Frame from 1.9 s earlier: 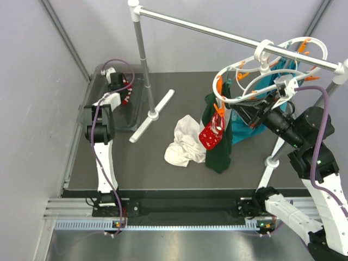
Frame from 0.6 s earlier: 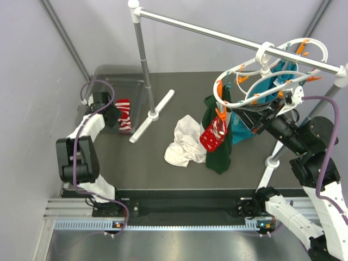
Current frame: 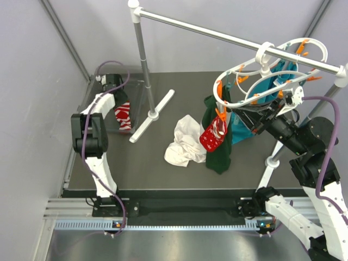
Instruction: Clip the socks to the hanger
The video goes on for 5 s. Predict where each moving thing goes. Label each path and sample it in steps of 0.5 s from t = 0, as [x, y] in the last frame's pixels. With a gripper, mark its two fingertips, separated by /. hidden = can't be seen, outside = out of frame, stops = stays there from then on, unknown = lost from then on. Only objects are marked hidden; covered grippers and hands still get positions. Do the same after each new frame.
red and white striped sock: [123, 116] [122, 116] [127, 108] [136, 103] [165, 123] [202, 137] [226, 144] [228, 142] [227, 140] [226, 139] [225, 138]
robot's left gripper: [118, 106]/[124, 102] [118, 108]/[121, 106] [122, 106]/[122, 106] [136, 92]/[136, 92] [151, 108]/[151, 108] [204, 137]/[204, 137] [231, 146]/[231, 146] [232, 136]/[232, 136] [231, 134]/[231, 134] [228, 134]/[228, 134] [227, 132]/[227, 132]

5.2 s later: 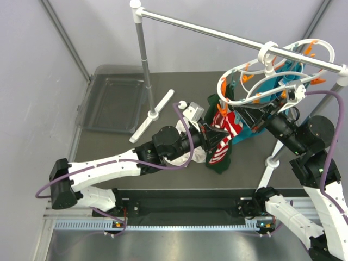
red and white striped sock: [226, 138] [227, 137] [229, 135] [230, 135] [230, 136] [237, 138] [255, 142] [275, 144] [275, 146] [277, 153] [273, 151]
white clip hanger: [276, 72] [276, 72] [276, 73] [278, 73] [280, 72] [287, 74] [300, 80] [305, 86] [306, 88] [308, 92] [307, 91]
red snowflake sock: [215, 132] [215, 132] [216, 132] [217, 133] [218, 132] [222, 135] [231, 141] [255, 159] [254, 157] [257, 164] [254, 162]
dark green cloth: [219, 133] [219, 133] [219, 133] [220, 133] [220, 133] [223, 134] [229, 136] [234, 143] [237, 146] [242, 153] [240, 151]
teal cloth: [265, 103] [265, 103] [266, 103] [266, 102] [267, 102] [273, 101] [281, 101] [277, 104] stops
white cloth: [186, 142] [186, 142] [186, 142] [187, 142] [187, 142] [189, 142] [193, 142] [197, 145] [199, 146] [203, 152] [203, 151]
robot's left gripper: [228, 132]/[228, 132] [230, 132]/[230, 132] [234, 129]/[234, 129] [234, 129]/[234, 129] [235, 129]/[235, 129] [233, 127]/[241, 133] [240, 128]/[253, 143] [235, 133]/[245, 152] [221, 131]/[232, 151] [220, 133]/[231, 151] [216, 134]/[227, 152]
robot's right gripper: [237, 105]/[237, 105] [237, 105]/[237, 105] [238, 106]/[238, 106] [238, 106]/[238, 106] [234, 111]/[239, 108] [233, 118]/[246, 110] [246, 124]/[267, 117] [259, 129]/[282, 123] [262, 128]/[283, 124] [269, 130]/[286, 130] [264, 123]/[277, 127]

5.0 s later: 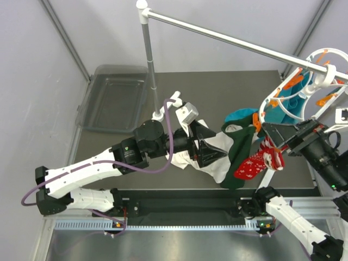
red and white striped sock: [273, 151] [277, 150] [278, 151] [271, 144] [276, 141] [281, 143] [278, 144] [274, 148] [270, 158] [268, 161] [266, 159]
white clip hanger: [307, 91] [307, 96] [307, 92] [306, 93] [311, 93] [323, 98] [330, 104] [330, 109] [327, 113] [325, 116] [325, 116]
metal drying rack: [246, 97] [246, 97] [246, 97] [246, 97] [249, 97] [261, 94] [269, 93] [273, 92] [274, 92] [277, 92] [280, 93]
red snowflake sock: [254, 162] [255, 161] [264, 164] [266, 165] [271, 162] [275, 161] [272, 161] [268, 164] [264, 171] [261, 174] [253, 180]
dark green cloth: [240, 151] [242, 150] [244, 156] [244, 152] [250, 153] [254, 153] [254, 153] [252, 154] [248, 158] [244, 160] [243, 161]
teal cloth: [275, 104] [276, 106] [275, 105] [278, 104] [282, 105] [290, 107] [307, 123] [315, 132] [311, 132] [309, 134] [306, 136]
white cloth: [203, 151] [204, 150] [205, 153] [206, 151] [213, 150] [215, 150] [216, 150] [215, 151] stops
robot's left gripper: [216, 134]/[227, 152] [219, 134]/[229, 152] [245, 138]/[258, 158] [262, 126]/[276, 141] [272, 130]/[273, 131] [270, 129]/[271, 129] [266, 127]/[270, 131] [248, 119]/[260, 131] [253, 118]/[262, 130] [267, 118]/[274, 130] [277, 123]/[286, 135]
robot's right gripper: [264, 123]/[277, 127] [271, 133]/[287, 128] [267, 126]/[281, 127] [258, 128]/[270, 128] [266, 131]/[279, 131] [281, 137]/[299, 139] [263, 140]/[281, 139] [257, 148]/[274, 142] [257, 170]/[270, 155] [258, 166]/[271, 152] [269, 179]/[273, 160]

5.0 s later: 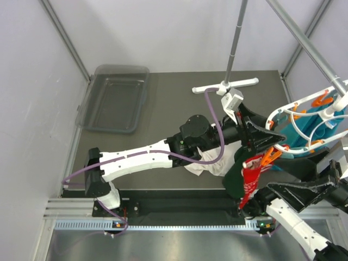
red and white striped sock: [265, 159] [284, 159] [286, 163] [288, 166] [297, 158] [292, 158] [292, 159] [296, 158] [286, 152] [274, 143] [263, 142]
white clip hanger: [325, 116] [327, 115] [334, 115] [334, 116] [339, 110] [339, 109] [338, 109] [340, 106] [329, 101] [319, 89] [308, 90]
metal drying rack: [279, 93] [281, 93] [283, 93] [283, 93] [285, 93] [285, 93] [284, 93] [285, 93] [277, 91] [271, 88] [267, 87]
red snowflake sock: [252, 180] [258, 177] [272, 157] [271, 164] [277, 160] [276, 158] [276, 158] [277, 157] [272, 153] [258, 140] [248, 140]
dark green cloth: [243, 161] [243, 161] [248, 160] [249, 159] [251, 156] [251, 156] [251, 156] [252, 155] [246, 152] [238, 145] [235, 144]
teal cloth: [306, 136] [302, 133] [312, 136] [312, 137] [312, 137] [312, 137] [312, 137] [312, 136] [309, 133] [299, 128] [292, 129]
white cloth: [213, 153] [213, 153] [215, 153] [217, 153] [218, 152] [219, 151] [219, 151] [219, 151] [215, 150] [210, 150] [207, 150]
robot's left gripper: [277, 123]/[285, 135] [275, 120]/[286, 131] [265, 119]/[280, 134] [232, 124]/[246, 138] [216, 137]/[229, 149] [213, 140]/[226, 151] [213, 143]/[226, 154] [213, 144]/[225, 154] [213, 145]/[225, 155] [213, 145]/[225, 155] [205, 143]/[218, 152]
robot's right gripper: [269, 180]/[274, 159] [279, 177]/[282, 163] [324, 182]/[327, 166] [342, 158]/outside [320, 136]/[336, 137] [339, 147]/outside [318, 136]/[337, 141] [327, 133]/[334, 133] [306, 127]/[311, 126] [295, 117]/[299, 116] [281, 120]/[290, 119]

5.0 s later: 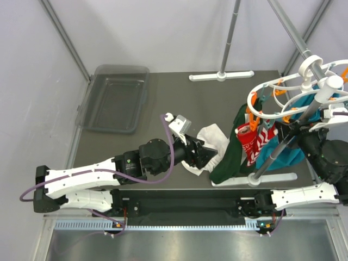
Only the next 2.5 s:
robot's left gripper: [204, 143]/[217, 151] [198, 143]/[211, 152] [197, 144]/[210, 152] [193, 144]/[207, 152] [168, 136]/[184, 138] [175, 137]/[190, 140]
robot's right gripper: [279, 120]/[290, 119] [271, 120]/[292, 119] [291, 130]/[314, 130] [276, 155]/[299, 143] [236, 144]/[248, 133] [236, 142]/[250, 131]

